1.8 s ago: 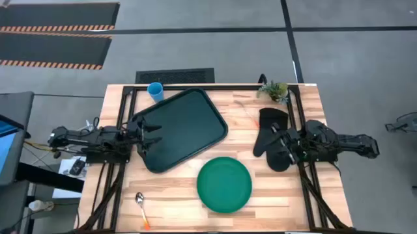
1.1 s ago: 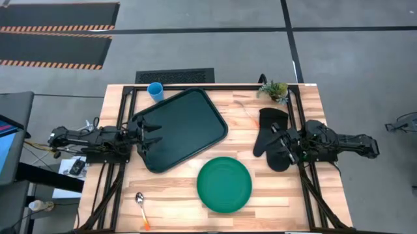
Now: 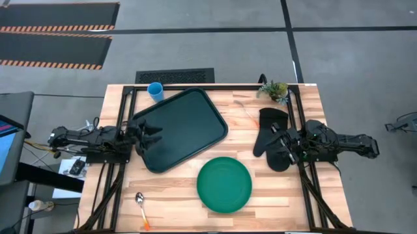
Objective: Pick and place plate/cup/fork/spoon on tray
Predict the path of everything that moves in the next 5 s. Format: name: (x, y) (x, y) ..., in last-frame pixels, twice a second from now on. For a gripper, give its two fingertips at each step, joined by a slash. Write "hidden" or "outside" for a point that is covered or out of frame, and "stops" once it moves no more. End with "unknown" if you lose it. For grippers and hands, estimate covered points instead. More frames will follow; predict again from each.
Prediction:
blue plastic cup: (156, 92) (156, 92) (156, 92) (156, 92) (156, 92) (156, 92) (156, 91) (158, 88) (165, 86) (183, 89) (194, 91)
robot's left gripper: (163, 130)/(162, 138) (158, 120)/(158, 120) (156, 116)/(154, 114) (150, 98)/(154, 96) (140, 88)/(151, 86) (145, 86)/(155, 86) (148, 87)/(153, 88) (150, 87)/(150, 87) (158, 80)/(158, 80) (184, 88)/(184, 88) (186, 84)/(186, 84)
robot's right gripper: (267, 152)/(263, 145) (268, 142)/(264, 137) (269, 135)/(264, 134) (267, 127)/(264, 126) (265, 123)/(262, 122) stops

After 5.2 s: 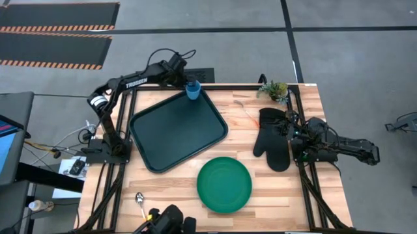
robot's left gripper: (186, 85)/(186, 85) (187, 87)/(187, 87) (188, 84)/(188, 84) (187, 85)/(187, 85) (187, 85)/(187, 85) (186, 86)/(188, 86) (185, 81)/(194, 82) (194, 91)/(202, 97) (206, 141)/(211, 151) (204, 157)/(209, 166) (206, 158)/(212, 167)

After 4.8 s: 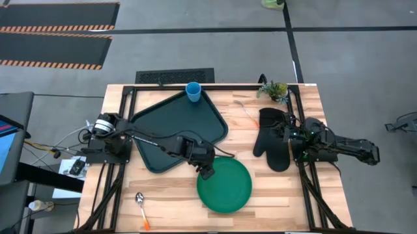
round green plate: (224, 185) (224, 185) (224, 185) (224, 185) (224, 185) (224, 185) (224, 185) (226, 184) (223, 171) (213, 148) (208, 137)
robot's left gripper: (204, 158)/(210, 167) (205, 160)/(211, 169) (200, 160)/(206, 169) (188, 138)/(195, 147) (181, 134)/(189, 142) (198, 161)/(207, 167) (200, 169)/(208, 173) (202, 170)/(203, 170) (205, 162)/(205, 162) (184, 130)/(184, 130) (180, 121)/(180, 121)
robot's right gripper: (261, 128)/(260, 127) (260, 129)/(259, 128) (257, 143)/(257, 141) (247, 161)/(248, 158) (242, 161)/(243, 157) (249, 153)/(251, 150) (249, 153)/(251, 150) (249, 153)/(251, 150) (253, 153)/(256, 150) (260, 146)/(263, 143) (261, 145)/(263, 142)

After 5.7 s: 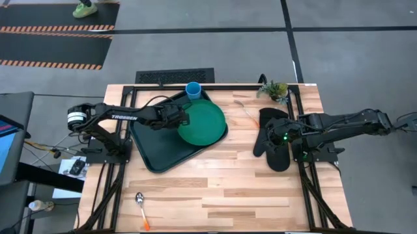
orange-handled fork: (248, 114) (248, 114) (248, 114) (248, 114) (248, 114) (249, 114) (247, 111) (235, 108) (224, 110) (217, 116) (211, 119)
robot's left gripper: (177, 121)/(177, 121) (176, 121)/(179, 121) (174, 123)/(182, 122) (174, 122)/(184, 121) (173, 117)/(183, 115) (173, 117)/(183, 116) (174, 118)/(183, 116) (198, 107)/(204, 109) (203, 99)/(207, 103) (204, 101)/(206, 103) (203, 100)/(203, 100)
robot's right gripper: (261, 144)/(263, 142) (260, 144)/(263, 140) (248, 126)/(254, 121) (252, 117)/(257, 113) (248, 109)/(253, 105) (247, 118)/(252, 113) (252, 114)/(252, 114) (234, 104)/(234, 104) (219, 116)/(219, 116) (214, 121)/(214, 121) (215, 120)/(215, 118)

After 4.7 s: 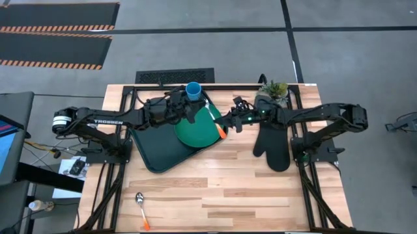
orange-handled fork: (214, 119) (208, 119) (184, 138) (172, 142) (166, 145) (164, 148) (166, 147) (167, 145) stops
robot's left gripper: (204, 101)/(205, 102) (198, 102)/(198, 102) (177, 122)/(177, 122) (162, 128)/(162, 128) (157, 130)/(157, 130) (158, 133)/(158, 133) (158, 132)/(158, 132) (157, 133)/(160, 132) (156, 133)/(159, 132) (157, 130)/(157, 130) (161, 132)/(161, 132)
robot's right gripper: (214, 121)/(214, 121) (220, 116)/(220, 113) (239, 103)/(238, 100) (239, 105)/(239, 103) stops

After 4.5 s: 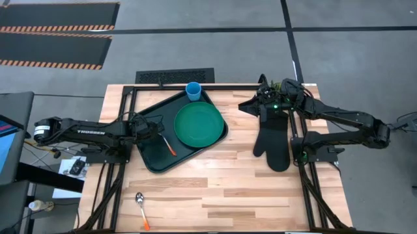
orange-handled spoon: (143, 211) (143, 211) (143, 211) (143, 211) (143, 211) hidden hidden hidden hidden (175, 213) (184, 192)
robot's left gripper: (157, 130)/(157, 130) (161, 132)/(161, 132) (160, 132)/(162, 131) (162, 134)/(167, 132) (154, 175)/(159, 173) (147, 203)/(153, 204) (135, 209)/(142, 209) (138, 206)/(144, 206) (144, 206)/(145, 206) (160, 214)/(160, 214) (184, 176)/(184, 176)

